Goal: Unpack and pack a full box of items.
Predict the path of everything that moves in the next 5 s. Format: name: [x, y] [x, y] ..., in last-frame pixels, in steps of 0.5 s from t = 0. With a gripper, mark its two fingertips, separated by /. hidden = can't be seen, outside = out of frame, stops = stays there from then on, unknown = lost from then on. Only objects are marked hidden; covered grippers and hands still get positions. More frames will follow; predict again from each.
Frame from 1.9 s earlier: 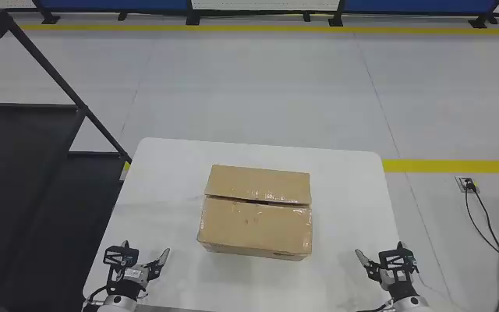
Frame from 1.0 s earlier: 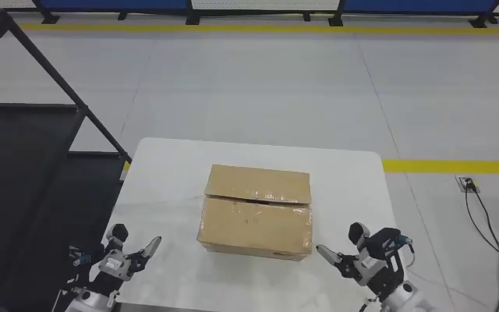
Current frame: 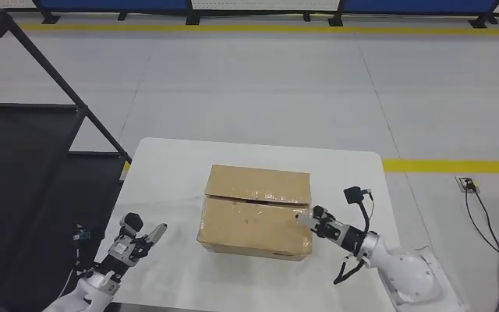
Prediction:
robot's left gripper: [134, 215]/[166, 226] [145, 214]/[178, 228] [157, 212]/[191, 234] [174, 233]/[205, 267] [178, 233]/[209, 266] [179, 234]/[210, 267] [178, 232]/[210, 265] [180, 232]/[212, 265] [180, 234]/[212, 265] [164, 225]/[198, 251] [152, 216]/[191, 230]
robot's right gripper: [297, 217]/[312, 212] [311, 243]/[308, 222] [312, 296]/[308, 259] [302, 263]/[304, 249] [301, 235]/[300, 238] [291, 180]/[291, 202] [296, 157]/[292, 182] [297, 128]/[289, 159] [290, 126]/[295, 156] [293, 121]/[295, 151] [287, 132]/[282, 161]

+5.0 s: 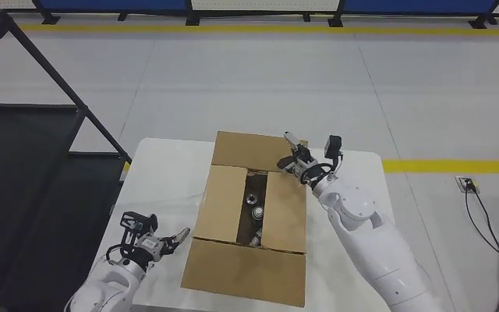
robot's left gripper: [152, 216]/[191, 230] [171, 217]/[208, 236] [159, 219]/[199, 238] [167, 218]/[208, 240] [148, 217]/[189, 227] [127, 228]/[167, 229] [108, 216]/[152, 222] [164, 195]/[206, 224] [198, 194]/[234, 220] [252, 211]/[278, 220] [273, 211]/[299, 218]
robot's right gripper: [287, 132]/[282, 161] [246, 168]/[260, 192] [226, 167]/[239, 191] [207, 154]/[211, 183] [209, 155]/[212, 180] [274, 140]/[258, 163] [307, 141]/[282, 163] [357, 149]/[323, 165] [378, 157]/[341, 172] [403, 156]/[361, 170] [427, 161]/[378, 173]

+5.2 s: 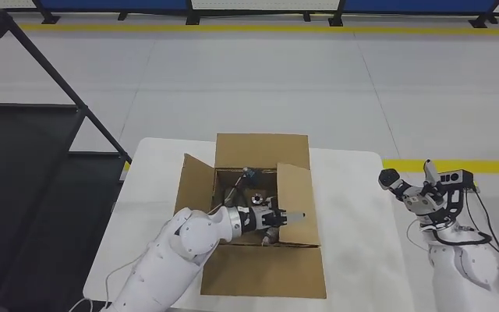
dark blue spray can: hidden hidden hidden hidden hidden hidden hidden [258, 211] [258, 211] hidden [256, 198]
white plastic bottle: [274, 231] [274, 229] hidden hidden hidden hidden hidden [266, 226] [266, 226] [265, 226] [262, 225]
robot's left gripper: [278, 204]/[305, 215] [304, 195]/[335, 210] [331, 202]/[367, 218] [331, 212]/[371, 228] [329, 202]/[368, 216] [266, 165]/[297, 183] [146, 187]/[153, 198] [108, 203]/[104, 212] [133, 211]/[133, 211] stops
robot's right gripper: [432, 161]/[381, 172] [465, 162]/[405, 171] outside/[434, 180] outside/[439, 182] [492, 168]/[425, 174] [445, 141]/[389, 152] [296, 182]/[304, 177] [272, 197]/[292, 188] [237, 217]/[275, 192] [239, 221]/[272, 201] [243, 204]/[253, 199]

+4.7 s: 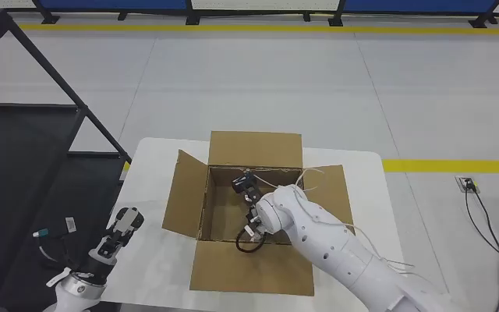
dark blue spray can: hidden [256, 198] [327, 200] [381, 203] [368, 205] [367, 205] hidden [367, 205] stops
white plastic bottle: [264, 226] [260, 225] [256, 220] [252, 217] [251, 216] [251, 216] [251, 216] [251, 216] [251, 216] hidden hidden
robot's right gripper: [245, 217]/[266, 205] [250, 196]/[261, 190] [361, 180]/[374, 184] [374, 199]/[386, 203] [362, 199]/[384, 206] [357, 191]/[401, 207] [290, 183]/[339, 175] [233, 220]/[273, 196] [229, 218]/[271, 197] [231, 212]/[273, 210] [234, 213]/[274, 218]

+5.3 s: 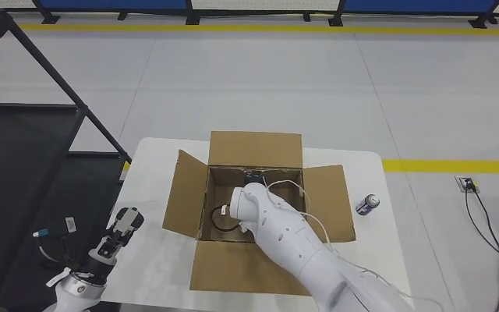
white plastic bottle: hidden hidden hidden [288, 194] [330, 215] [372, 236] [369, 234] [366, 233] stops
robot's left gripper: [134, 211]/[134, 210] [134, 211]/[134, 210] [134, 211]/[134, 210] [134, 211]/[134, 210] [134, 211]/[134, 210] [134, 211]/[134, 210] [134, 211]/[134, 210] [134, 211]/[134, 210] [134, 211]/[134, 210] [132, 211]/[129, 210] [99, 218]/[85, 216]
robot's right gripper: [244, 211]/[267, 215] [255, 205]/[264, 207] [254, 197]/[262, 200] [282, 192]/[291, 196] [373, 224]/[379, 232] [368, 232]/[374, 239] [362, 228]/[369, 235] [354, 222]/[377, 247] [361, 205]/[384, 234] [300, 182]/[345, 196] [219, 196]/[264, 183]

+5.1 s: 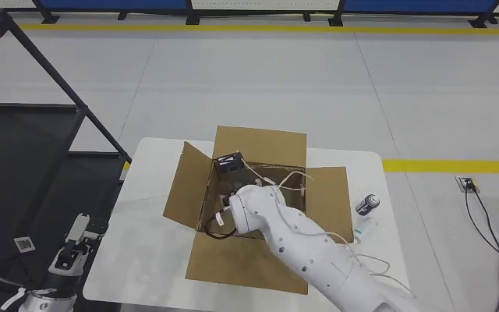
small metal cylinder: hidden hidden hidden hidden [240, 193] [272, 196] [334, 218] [369, 241] [374, 247] [373, 249] [373, 251]
robot's right gripper: [218, 198]/[262, 186] [227, 191]/[265, 192] [234, 189]/[258, 190] [242, 188]/[249, 188] [234, 188]/[242, 188] [263, 193]/[272, 194] [339, 218]/[348, 221] [381, 240]/[388, 245] [367, 236]/[375, 240] [373, 239]/[381, 244] [372, 241]/[380, 247]

